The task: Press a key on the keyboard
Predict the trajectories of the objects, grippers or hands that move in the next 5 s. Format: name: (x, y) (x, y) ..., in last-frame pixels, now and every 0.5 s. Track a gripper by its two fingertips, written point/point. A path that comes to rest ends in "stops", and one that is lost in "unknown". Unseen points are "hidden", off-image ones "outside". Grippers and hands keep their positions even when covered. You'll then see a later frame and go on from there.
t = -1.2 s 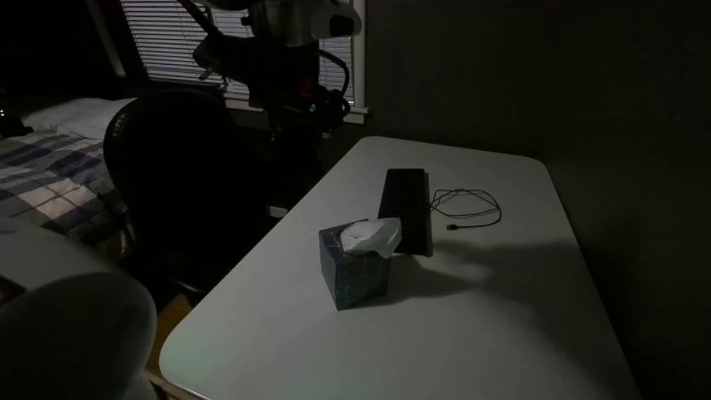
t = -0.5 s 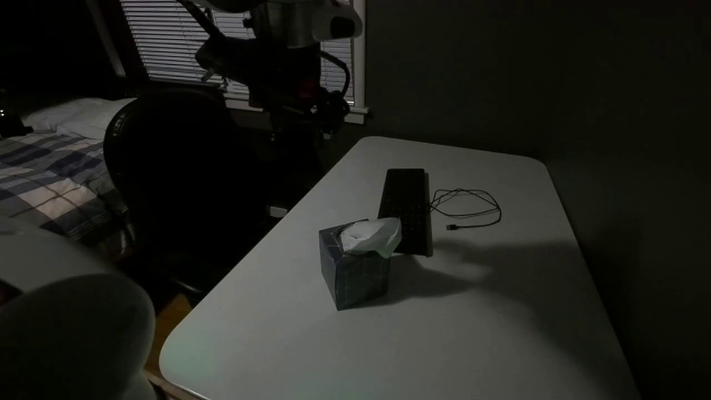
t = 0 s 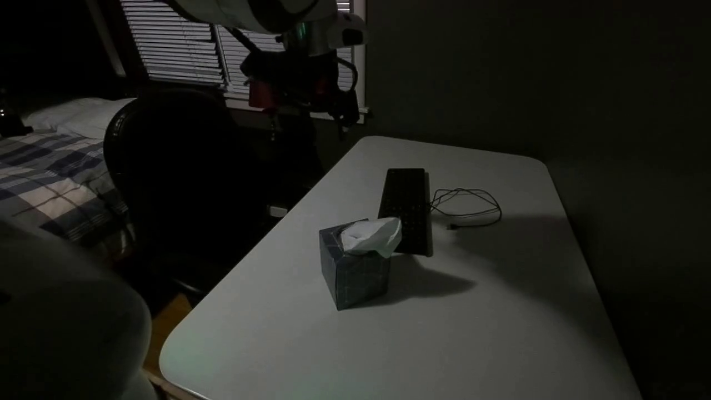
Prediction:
gripper: (343, 138)/(308, 126) (354, 161)/(339, 156) (369, 184)/(369, 184) (381, 200)/(380, 200) (385, 211)/(384, 211) (390, 216)/(390, 216) (391, 216)/(391, 216) stops

